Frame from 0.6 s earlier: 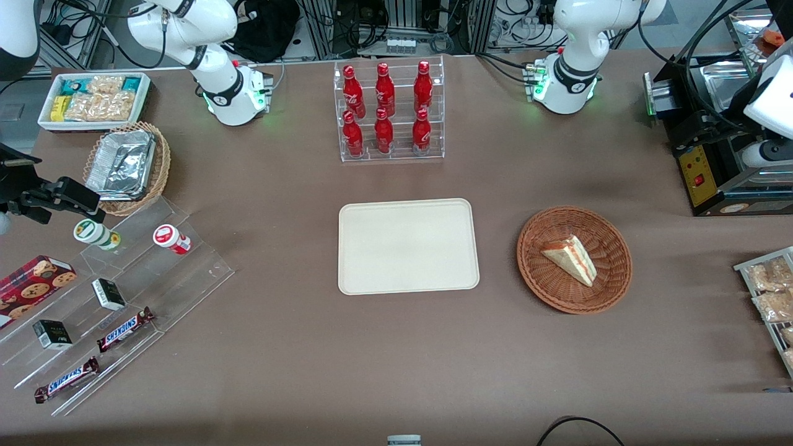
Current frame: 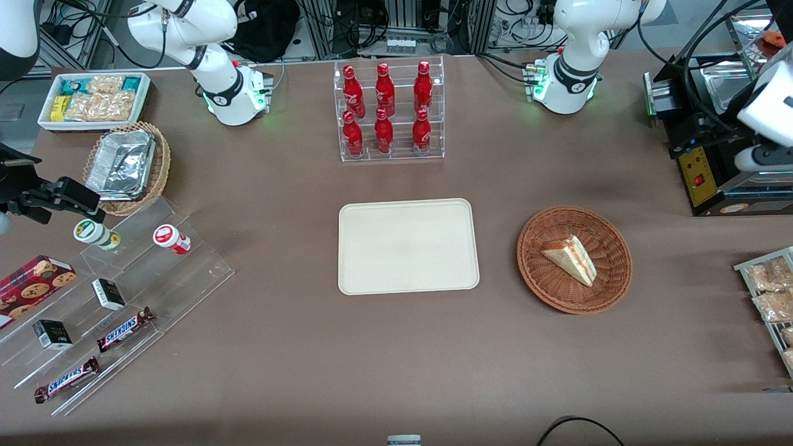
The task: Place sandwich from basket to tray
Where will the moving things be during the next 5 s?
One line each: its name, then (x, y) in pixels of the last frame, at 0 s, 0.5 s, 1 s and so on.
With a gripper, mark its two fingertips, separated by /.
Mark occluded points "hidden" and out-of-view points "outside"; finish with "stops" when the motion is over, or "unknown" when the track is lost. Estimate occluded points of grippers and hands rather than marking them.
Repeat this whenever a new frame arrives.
triangular sandwich: (571, 259) (571, 259) (571, 259) (571, 259) (571, 259) (571, 259) (571, 259) (576, 263) (548, 244) (474, 237) (426, 250)
gripper: (673, 154)/(728, 150) (646, 199)/(694, 197) (618, 232)/(657, 221) (587, 252)/(613, 230) (570, 251)/(589, 225) (565, 254)/(583, 228) (562, 259)/(573, 242) (577, 257)/(582, 249) (542, 231)/(548, 227) (457, 217)/(463, 215) (419, 234)/(424, 233)

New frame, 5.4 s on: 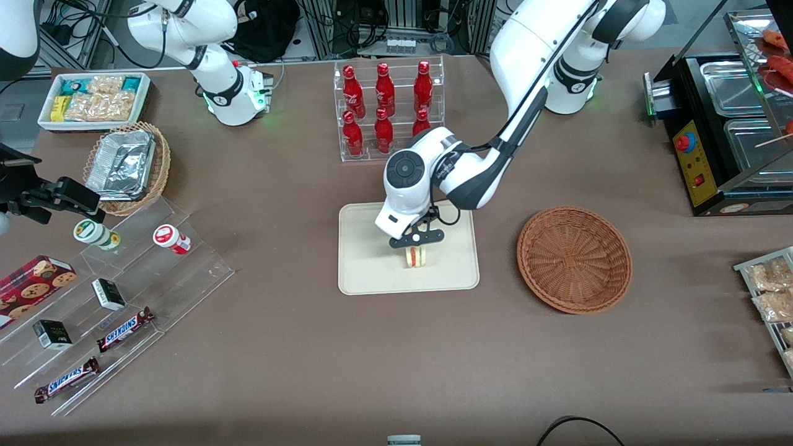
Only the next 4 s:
gripper: (411, 227)/(416, 226) (409, 224)/(416, 223) (395, 226)/(425, 221) (419, 215)/(455, 205) (482, 201)/(522, 183) (608, 155)/(656, 139) (666, 134)/(718, 125) (676, 146)/(730, 137) (681, 160)/(735, 151)

